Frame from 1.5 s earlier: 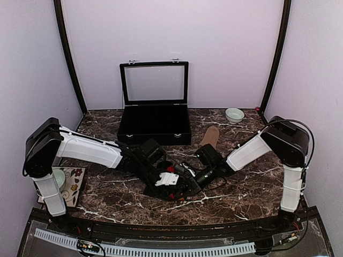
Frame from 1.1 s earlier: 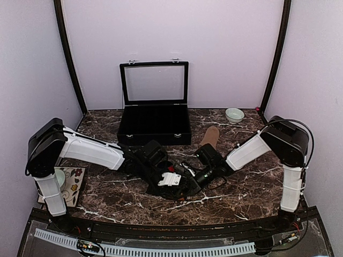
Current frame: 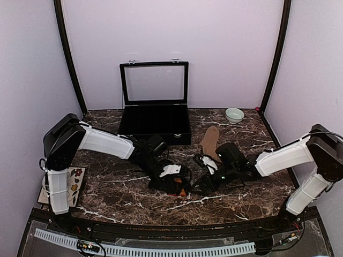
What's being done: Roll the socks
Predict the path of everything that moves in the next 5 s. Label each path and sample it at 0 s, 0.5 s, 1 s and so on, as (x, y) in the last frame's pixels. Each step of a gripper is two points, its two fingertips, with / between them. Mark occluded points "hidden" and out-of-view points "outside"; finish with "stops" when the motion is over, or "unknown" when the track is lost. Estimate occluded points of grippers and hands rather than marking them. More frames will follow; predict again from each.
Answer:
black, red and orange argyle sock: (176, 182) (177, 182) (177, 183) (177, 183) (176, 183) (175, 182) (172, 179) (170, 178) (169, 176) stops
left gripper: (175, 192)/(178, 188) (174, 191)/(178, 187) (173, 191)/(177, 187) (172, 190)/(176, 187) (172, 190)/(176, 186) (170, 191)/(175, 186) (158, 189)/(164, 184) (153, 190)/(158, 183) (153, 190)/(158, 183) (158, 191)/(163, 184) (161, 191)/(167, 185)
right gripper: (196, 195)/(190, 188) (195, 197)/(190, 191) (195, 199)/(191, 193) (190, 199)/(186, 193) (183, 199)/(180, 193) (182, 196)/(178, 190) (181, 192)/(176, 186) (179, 190)/(175, 184) (177, 189)/(174, 183) stops

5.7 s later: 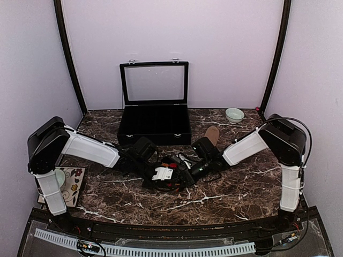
black, red and orange argyle sock: (170, 175) (176, 177) (178, 178) (178, 178) (178, 178) (178, 177) (175, 176) (167, 172) (165, 172) (166, 177) (167, 180)
left gripper: (167, 190)/(171, 184) (173, 187)/(176, 184) (173, 186)/(176, 182) (173, 185)/(176, 182) (173, 185)/(176, 182) (172, 185)/(176, 182) (166, 184)/(171, 181) (142, 183)/(148, 179) (149, 189)/(153, 182) (153, 180)/(159, 175) (159, 175)/(166, 171)
right gripper: (178, 188)/(175, 183) (184, 194)/(179, 188) (197, 202)/(189, 196) (205, 191)/(194, 180) (193, 195)/(188, 190) (182, 193)/(179, 187) (178, 189)/(176, 184) (174, 185)/(171, 181) (170, 183)/(167, 178) (171, 189)/(168, 184) (173, 194)/(169, 188)

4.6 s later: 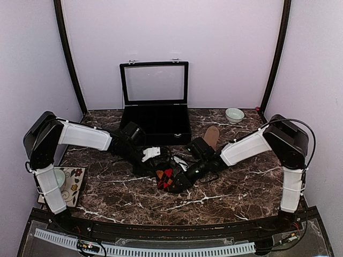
left gripper: (154, 176)/(160, 171) (161, 175)/(168, 171) (166, 176)/(172, 172) (167, 176)/(173, 172) (164, 174)/(170, 169) (148, 166)/(154, 161) (151, 193)/(157, 185) (162, 195)/(167, 188) (166, 194)/(170, 188) (169, 193)/(172, 188) (169, 192)/(172, 188)
right gripper: (171, 192)/(168, 187) (173, 194)/(170, 189) (175, 196)/(172, 191) (172, 197)/(169, 191) (168, 195)/(165, 190) (167, 195)/(165, 190) (168, 195)/(165, 190) (170, 195)/(167, 190) (173, 195)/(170, 190) (178, 193)/(175, 188) (179, 186)/(177, 181)

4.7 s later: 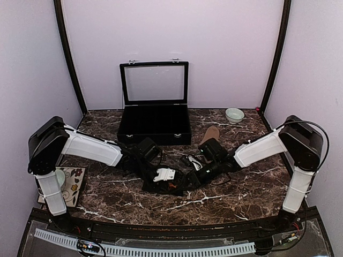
black, red and orange argyle sock: (170, 183) (170, 183) (170, 183) (170, 183) (170, 183) (169, 183) (167, 184) (166, 184) stops
left gripper: (169, 192)/(172, 188) (169, 192)/(172, 188) (169, 192)/(172, 188) (169, 192)/(172, 188) (168, 192)/(171, 188) (166, 191)/(169, 188) (163, 192)/(167, 188) (161, 192)/(165, 189) (160, 192)/(164, 189) stops
right gripper: (182, 191)/(179, 186) (178, 184)/(175, 179) (174, 177)/(171, 172) (176, 175)/(173, 169) (179, 175)/(176, 170) (186, 176)/(183, 172) (195, 187)/(191, 182) (193, 194)/(185, 186) (193, 193)/(181, 183) (183, 196)/(176, 189) (169, 197)/(165, 191)

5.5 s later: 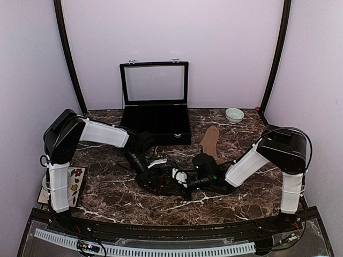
black, red and orange argyle sock: (160, 183) (159, 183) (159, 183) (158, 183) (156, 182) (154, 181) (154, 182) (153, 184) (153, 185) stops
left gripper: (154, 193)/(160, 188) (144, 177)/(150, 173) (152, 177)/(157, 174) (158, 177)/(164, 174) (158, 175)/(163, 171) (148, 175)/(153, 170) (138, 190)/(144, 183) (142, 195)/(148, 188) (146, 195)/(151, 189) stops
right gripper: (166, 194)/(163, 188) (165, 194)/(163, 188) (164, 194)/(162, 188) (162, 194)/(160, 188) (159, 194)/(157, 188) (157, 194)/(155, 188) (157, 195)/(155, 189) (158, 196)/(156, 190) stops

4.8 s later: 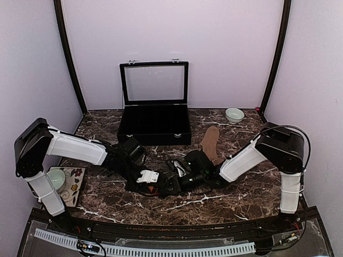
black, red and orange argyle sock: (153, 186) (152, 188) (154, 189) (157, 186) (154, 181) (155, 165) (156, 159) (152, 156) (150, 157) stops
left gripper: (149, 193)/(153, 188) (147, 194)/(152, 188) (152, 196)/(157, 190) (158, 193)/(162, 188) (157, 182)/(160, 177) (151, 161)/(154, 157) (149, 152)/(152, 147) (146, 149)/(149, 145) (145, 149)/(149, 145) (145, 150)/(148, 146) (146, 156)/(150, 150)
right gripper: (160, 197)/(158, 191) (160, 197)/(158, 192) (163, 194)/(161, 189) (167, 189)/(165, 184) (170, 182)/(167, 177) (182, 163)/(177, 155) (203, 149)/(191, 134) (175, 150)/(169, 143) (166, 151)/(162, 146) (161, 151)/(159, 146) (162, 153)/(160, 147)

